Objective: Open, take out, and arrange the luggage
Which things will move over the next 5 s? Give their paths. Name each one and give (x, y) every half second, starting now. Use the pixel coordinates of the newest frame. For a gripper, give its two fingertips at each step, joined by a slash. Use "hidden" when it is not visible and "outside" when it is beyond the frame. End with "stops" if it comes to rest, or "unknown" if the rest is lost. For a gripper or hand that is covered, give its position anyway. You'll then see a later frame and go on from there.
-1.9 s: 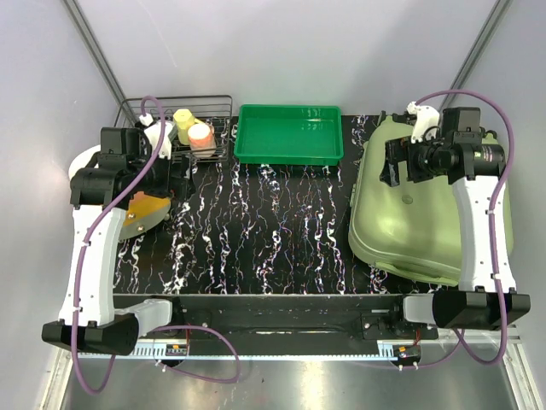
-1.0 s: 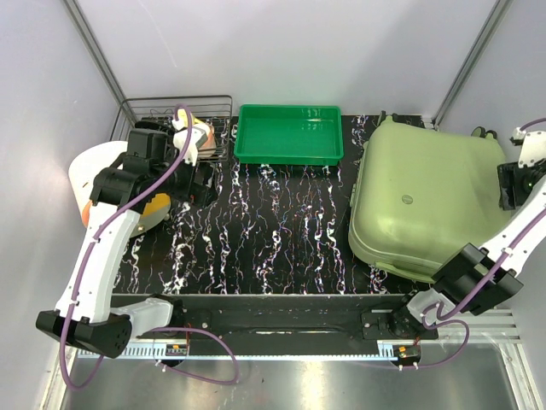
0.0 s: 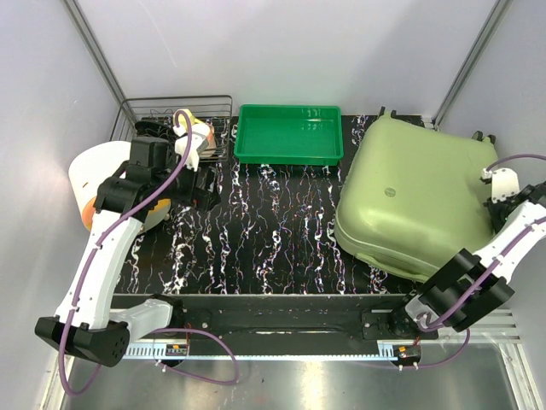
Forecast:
light green hard-shell suitcase: (419, 200) (393, 190) (392, 190) (388, 181) (385, 182) (383, 183) (379, 185) (338, 200) (305, 208) (293, 212) (295, 214)
robot's left gripper: (193, 187)/(220, 199) (201, 188)/(226, 200) (209, 185)/(233, 198) (227, 208)/(247, 215) (278, 215)/(298, 212) (302, 225)/(321, 216) (317, 218)/(319, 217) (258, 219)/(260, 217) (227, 221)/(230, 218) (213, 239)/(217, 236) (208, 252)/(222, 241)
robot's right gripper: (495, 232)/(495, 232) (447, 234)/(454, 230) (454, 229)/(463, 226) (421, 240)/(429, 232) (404, 218)/(422, 207) (413, 195)/(436, 192) (420, 201)/(444, 199) (410, 222)/(429, 215) (401, 231)/(419, 223) (393, 255)/(403, 246) (388, 229)/(396, 224)

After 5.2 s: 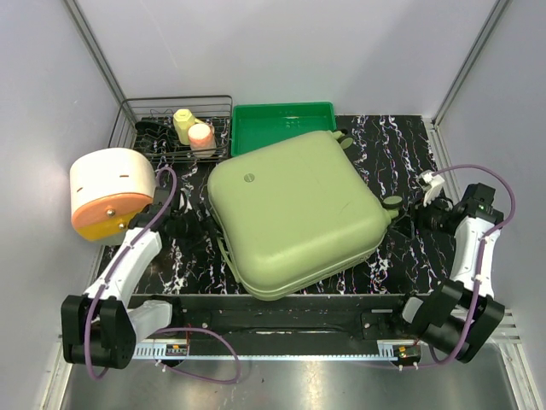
light green hard-shell suitcase: (296, 214) (297, 214) (298, 214) (305, 213) (322, 211) (340, 208) stops
robot's left gripper: (206, 247)/(225, 235) (196, 226)/(220, 215) (197, 191)/(223, 189) (217, 215)/(240, 215) (266, 224)/(287, 224) (270, 226)/(291, 228) (263, 217)/(283, 223) (258, 221)/(278, 225) (250, 232)/(270, 231) (243, 245)/(262, 237) (243, 248)/(261, 238)
robot's right gripper: (390, 225)/(398, 220) (391, 243)/(401, 232) (382, 257)/(390, 242) (388, 223)/(401, 216) (416, 196)/(432, 195) (458, 196)/(476, 190) (420, 242)/(433, 229) (418, 237)/(427, 227) (422, 229)/(432, 220) (422, 227)/(424, 225) (422, 227)/(425, 224)

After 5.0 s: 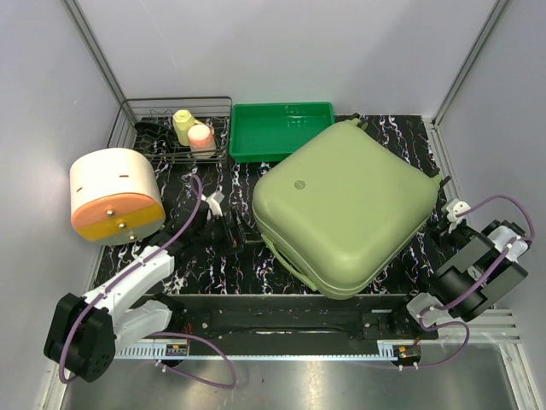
light green hard-shell suitcase: (345, 208) (345, 208) (345, 208) (345, 208) (346, 208) (347, 208) (348, 207) (341, 207) (324, 210) (314, 209) (313, 209)
robot's left gripper: (242, 248)/(261, 238) (245, 250)/(263, 239) (258, 266)/(274, 255) (266, 268)/(279, 259) (278, 253)/(289, 243) (273, 255)/(284, 247) (272, 265)/(287, 255) (278, 254)/(279, 253) (246, 249)/(250, 247) (234, 241)/(238, 240) (234, 242)/(238, 240)
robot's right gripper: (422, 227)/(425, 224) (422, 226)/(422, 226) (422, 226)/(422, 226) (422, 226)/(422, 226) (422, 226)/(422, 226) (424, 226)/(424, 226) (424, 225)/(424, 225) (423, 226)/(423, 226) (418, 223)/(418, 223) (425, 200)/(425, 200) (406, 233)/(415, 219)

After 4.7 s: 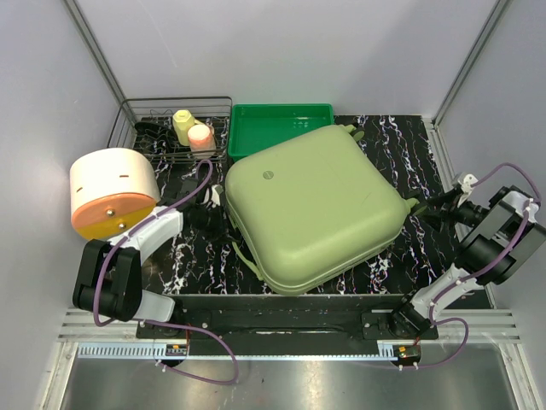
robot's right gripper: (417, 215)/(427, 202) (399, 231)/(407, 217) (395, 238)/(402, 224) (399, 239)/(406, 225) (397, 229)/(400, 223) (398, 230)/(401, 225) (402, 235)/(407, 224) (397, 237)/(401, 226) (395, 234)/(396, 231) (396, 232)/(396, 232) (394, 216)/(394, 216)

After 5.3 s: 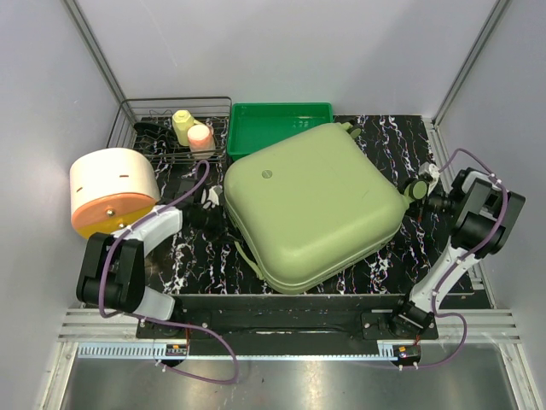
light green hard-shell suitcase: (312, 208) (312, 205) (313, 206) (314, 208) (313, 210) (309, 218) (292, 221) (280, 224) stops
robot's left gripper: (237, 241)/(241, 240) (239, 242)/(242, 240) (238, 241)/(241, 239) (228, 240)/(243, 237) (213, 219)/(232, 215) (205, 194)/(224, 191) (223, 181)/(240, 179) (218, 168)/(235, 176) stops
robot's right gripper: (390, 206)/(390, 206) (385, 198)/(385, 198) (372, 181)/(372, 181) (409, 167)/(419, 147) (379, 174)/(387, 162) (381, 216)/(383, 189) (366, 243)/(364, 213) (376, 229)/(381, 206) (362, 248)/(365, 225) (352, 255)/(352, 237) (351, 249)/(351, 241)

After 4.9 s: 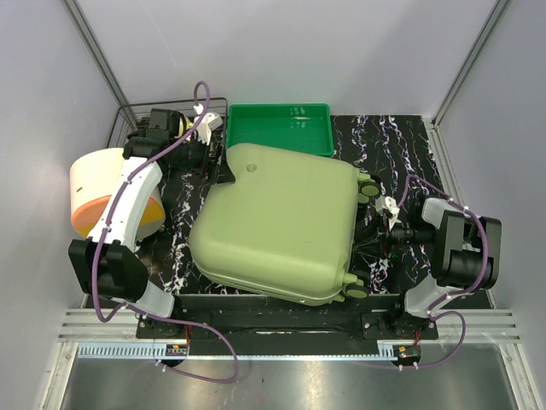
robot's left gripper: (218, 170)/(235, 179) (218, 170)/(235, 179) (243, 125)/(257, 144) (295, 136)/(310, 154) (296, 149)/(309, 162) (295, 149)/(303, 163) (295, 149)/(302, 163) (292, 147)/(298, 161) (253, 146)/(266, 160) (213, 184)/(228, 185) (217, 187)/(231, 189)
robot's right gripper: (351, 250)/(351, 240) (351, 244)/(351, 244) (361, 223)/(361, 223) (361, 217)/(361, 217) (363, 214)/(363, 214) (366, 194)/(366, 194) (359, 184)/(359, 184) (350, 172)/(350, 172) (359, 172)/(359, 169) (396, 141)/(404, 135) (364, 159)/(367, 135)

